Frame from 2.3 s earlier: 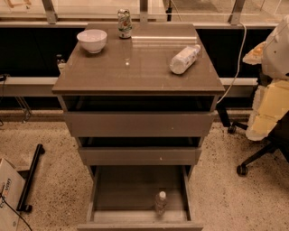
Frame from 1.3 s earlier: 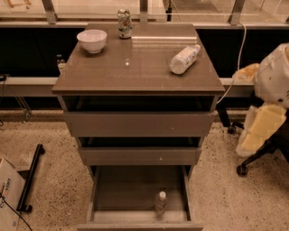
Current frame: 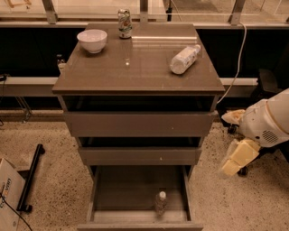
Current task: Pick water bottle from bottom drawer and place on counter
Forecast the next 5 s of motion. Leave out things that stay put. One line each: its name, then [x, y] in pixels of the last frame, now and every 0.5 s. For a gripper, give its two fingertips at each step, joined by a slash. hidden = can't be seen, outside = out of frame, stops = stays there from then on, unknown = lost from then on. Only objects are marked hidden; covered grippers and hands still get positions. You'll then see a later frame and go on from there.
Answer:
robot gripper: [222, 174]/[223, 117] [207, 182]/[210, 131] [192, 189]/[198, 145] [180, 196]/[189, 157] [175, 201]/[187, 163] [169, 205]/[186, 170] [165, 208]/[185, 176] [163, 206]/[184, 176] [160, 205]/[182, 176] [155, 204]/[178, 179] [150, 203]/[174, 182]

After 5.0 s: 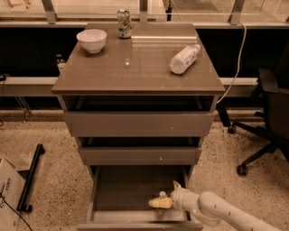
clear plastic water bottle: [161, 203] [161, 203] [161, 203] [161, 203] [167, 194] [177, 182] [188, 168] [197, 157] [205, 150] [209, 147] [209, 139]
robot gripper: [150, 203]/[174, 182] [148, 204]/[171, 185] [148, 202]/[164, 189] [151, 199]/[162, 190] [159, 190]/[168, 183] [170, 180]/[177, 170] [182, 169]/[186, 157] [191, 162]/[192, 147] [198, 159]/[197, 140] [201, 157]/[200, 136] [203, 151]/[200, 129]

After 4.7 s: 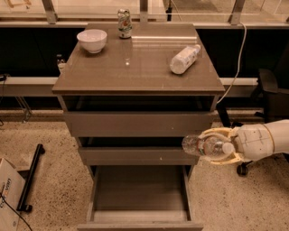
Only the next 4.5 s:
clear plastic water bottle: [208, 147] [208, 133] [205, 115] [195, 97] [184, 85] [173, 75] [165, 69] [158, 64] [155, 60] [153, 56]
robot gripper: [201, 157]/[199, 136] [202, 145]/[199, 123] [199, 128]/[196, 105] [189, 111]/[187, 87] [179, 98]/[177, 75] [167, 87]/[166, 65] [158, 80]/[157, 59] [152, 75]/[150, 55] [149, 70]/[146, 52] [146, 67]/[143, 49]

